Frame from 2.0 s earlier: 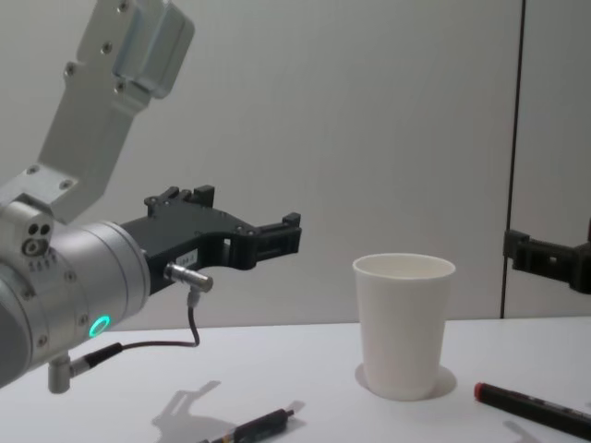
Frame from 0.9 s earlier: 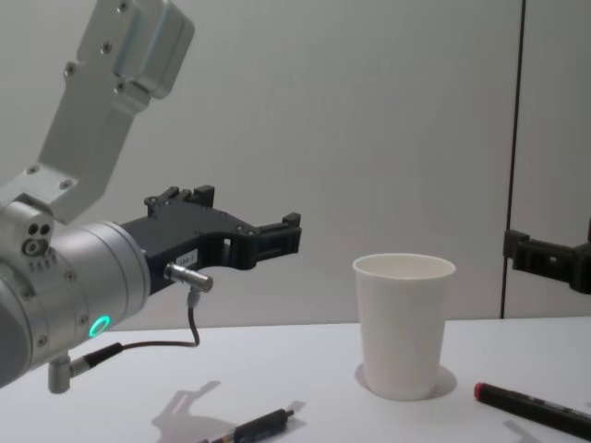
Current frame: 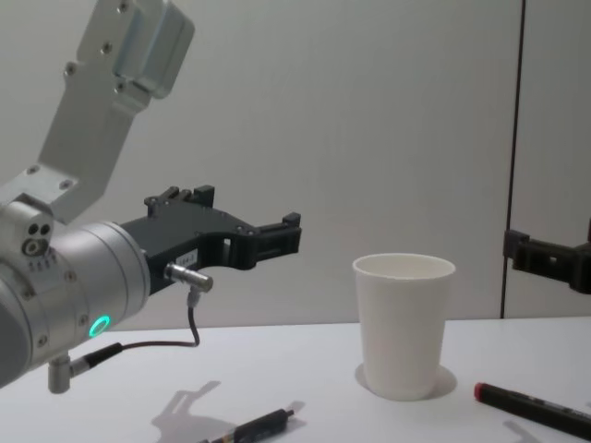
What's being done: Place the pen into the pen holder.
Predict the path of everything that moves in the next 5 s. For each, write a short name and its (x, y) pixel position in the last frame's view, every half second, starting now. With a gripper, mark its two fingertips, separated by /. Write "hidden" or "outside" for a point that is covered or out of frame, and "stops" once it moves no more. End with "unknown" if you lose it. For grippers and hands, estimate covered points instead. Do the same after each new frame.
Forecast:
right gripper: (510, 244)/(589, 229) (510, 244)/(589, 229) (495, 258)/(570, 239) (481, 271)/(549, 248) (476, 303)/(539, 282) (474, 339)/(531, 321) (469, 361)/(526, 340) (464, 382)/(521, 358) (464, 400)/(517, 376) (472, 401)/(508, 384) (486, 398)/(496, 389)

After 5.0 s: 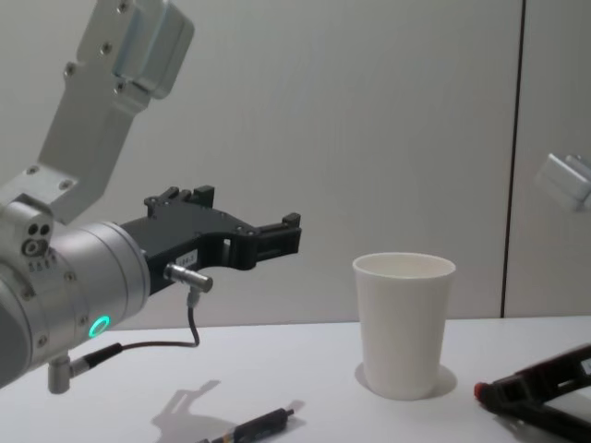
black marker with red ends: (548, 418) (549, 410) (553, 391) (570, 327) (584, 272) (587, 252) (575, 225) (521, 179) (448, 160) (392, 181) (379, 196)
right gripper: (486, 398)/(496, 389) (488, 389)/(499, 381) (495, 368)/(506, 360) (517, 302)/(530, 294) (536, 245)/(550, 236) (540, 225)/(555, 216) (526, 193)/(542, 184) (468, 136)/(484, 128) (399, 113)/(415, 104) (345, 134)/(360, 127) (330, 147)/(345, 140)

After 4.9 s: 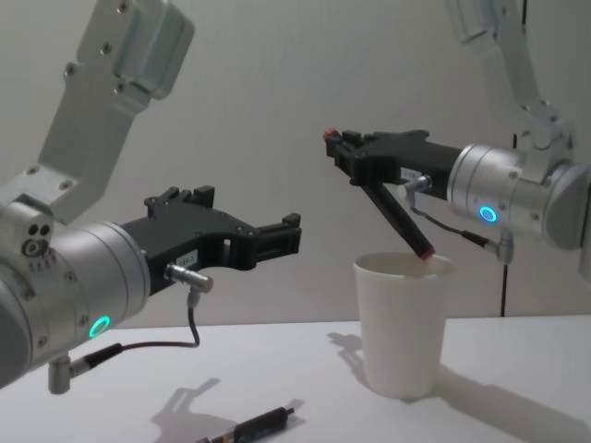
black marker with red ends: (379, 195) (379, 202) (381, 214) (383, 237) (388, 297) (390, 299) stops
left gripper: (207, 197)/(294, 225) (207, 197)/(294, 225) (207, 197)/(294, 225) (207, 197)/(294, 225) (207, 197)/(294, 225) (207, 197)/(294, 225) (207, 197)/(294, 225) (208, 213)/(294, 246) (212, 256)/(295, 298) (215, 298)/(296, 350) (206, 327)/(283, 379)
right gripper: (331, 146)/(345, 139) (330, 150)/(345, 144) (331, 162)/(347, 155) (329, 172)/(350, 163) (322, 173)/(365, 160) (343, 160)/(399, 144) (399, 153)/(466, 136) (465, 153)/(537, 136) (485, 153)/(559, 137) (506, 154)/(580, 138) (510, 154)/(585, 138)

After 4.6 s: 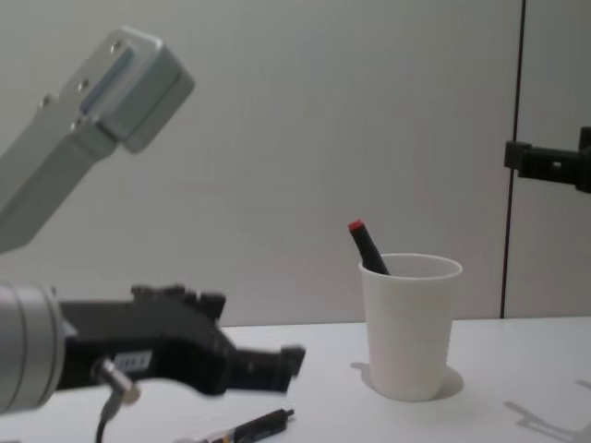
black retractable pen: (222, 441) (222, 441) (222, 441) (222, 441) (222, 441) (222, 441) (222, 441) (225, 441) (227, 441) (219, 441) (200, 388)
left gripper: (216, 306)/(296, 360) (204, 332)/(280, 384) (191, 358)/(263, 408) (183, 382)/(252, 426) (183, 403)/(251, 436) (183, 421)/(248, 441) (186, 431)/(240, 441) (193, 440)/(220, 441) (197, 441)/(208, 441) (192, 441)/(207, 441) (178, 388)/(194, 398)

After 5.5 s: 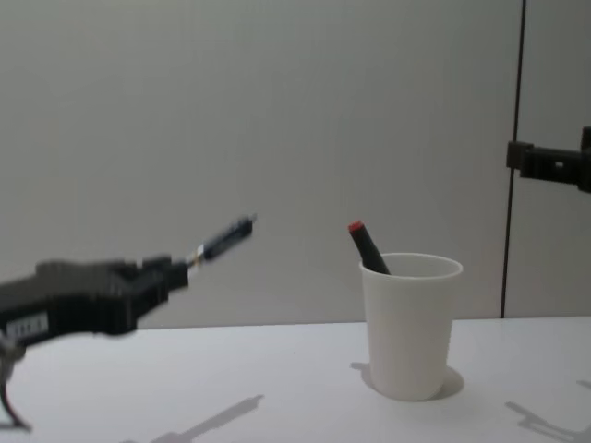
black retractable pen: (184, 270) (195, 138) (201, 78) (204, 58) (205, 54) stops
left gripper: (165, 268)/(182, 274) (179, 135)/(198, 140) (186, 75)/(205, 79) (187, 54)/(208, 60) (188, 50)/(208, 56) stops
right gripper: (512, 154)/(586, 138) (512, 154)/(586, 138) (465, 137)/(537, 128) (397, 86)/(471, 97) (375, 56)/(439, 80) (348, 36)/(402, 80) (318, 23)/(364, 92) (236, 11)/(292, 99) (213, 0)/(248, 70) (209, 0)/(240, 50) (212, 0)/(243, 54)

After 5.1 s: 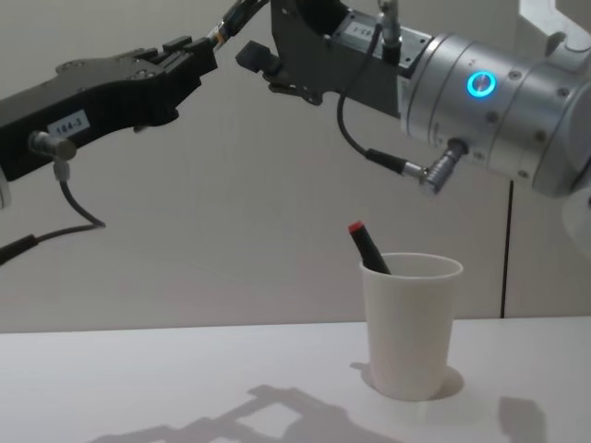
black retractable pen: (205, 51) (205, 51) (205, 51) (205, 51) (205, 51) (205, 51) (205, 51) (206, 54) (208, 54) (229, 53) (268, 50)
left gripper: (188, 48)/(209, 54) (188, 48)/(209, 54) (188, 48)/(209, 54) (188, 48)/(209, 54) (188, 48)/(209, 54) (188, 48)/(209, 54) (188, 48)/(209, 54) (184, 48)/(216, 54) (169, 47)/(235, 54) (158, 49)/(244, 56) (158, 49)/(244, 56)
right gripper: (212, 0)/(244, 54) (207, 0)/(244, 59) (208, 0)/(240, 53) (208, 0)/(236, 48) (212, 1)/(233, 37) (217, 2)/(230, 24) (218, 3)/(229, 21) (219, 4)/(230, 22) (221, 3)/(232, 22) (239, 2)/(250, 19) (274, 0)/(286, 11)

